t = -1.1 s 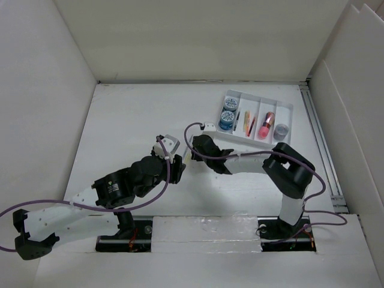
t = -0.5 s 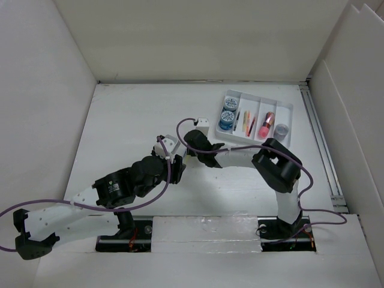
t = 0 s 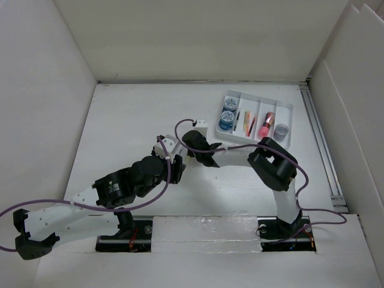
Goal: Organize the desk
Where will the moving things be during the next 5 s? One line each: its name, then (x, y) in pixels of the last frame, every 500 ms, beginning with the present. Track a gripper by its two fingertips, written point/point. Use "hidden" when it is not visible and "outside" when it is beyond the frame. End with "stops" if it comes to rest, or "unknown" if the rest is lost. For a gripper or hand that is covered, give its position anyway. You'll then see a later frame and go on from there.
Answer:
pale yellow highlighter: (189, 155) (198, 150) (215, 137) hidden (250, 124) stops
thin blue and white pen: (185, 147) (179, 144) (177, 142) (179, 143) (182, 145) (184, 146) (186, 146) (189, 146) (195, 148) hidden (252, 123)
robot's left gripper: (175, 159)/(185, 165) (174, 159)/(184, 165) (174, 159)/(184, 165) (174, 159)/(184, 165) (174, 159)/(184, 164) (160, 153)/(170, 157) (164, 154)/(174, 159) stops
robot's right gripper: (190, 147)/(193, 147) (194, 147)/(197, 148) (214, 131)/(215, 131) (249, 115)/(251, 116) (230, 116)/(230, 116) (186, 138)/(194, 138) (185, 144)/(191, 143) (190, 144)/(190, 144) (197, 139)/(197, 139) (241, 115)/(241, 115) (249, 110)/(249, 110)

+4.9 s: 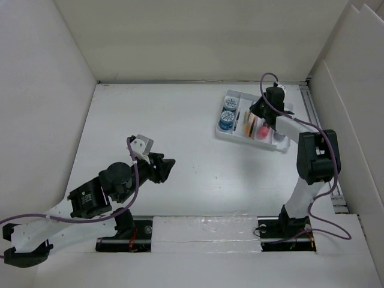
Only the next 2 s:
robot's left gripper: (165, 155)/(175, 160) (165, 155)/(176, 160) (165, 155)/(177, 161) (140, 153)/(150, 159) unknown
robot's right gripper: (250, 108)/(250, 108) (242, 109)/(252, 115) (195, 123)/(206, 123) (194, 164)/(197, 148) unknown

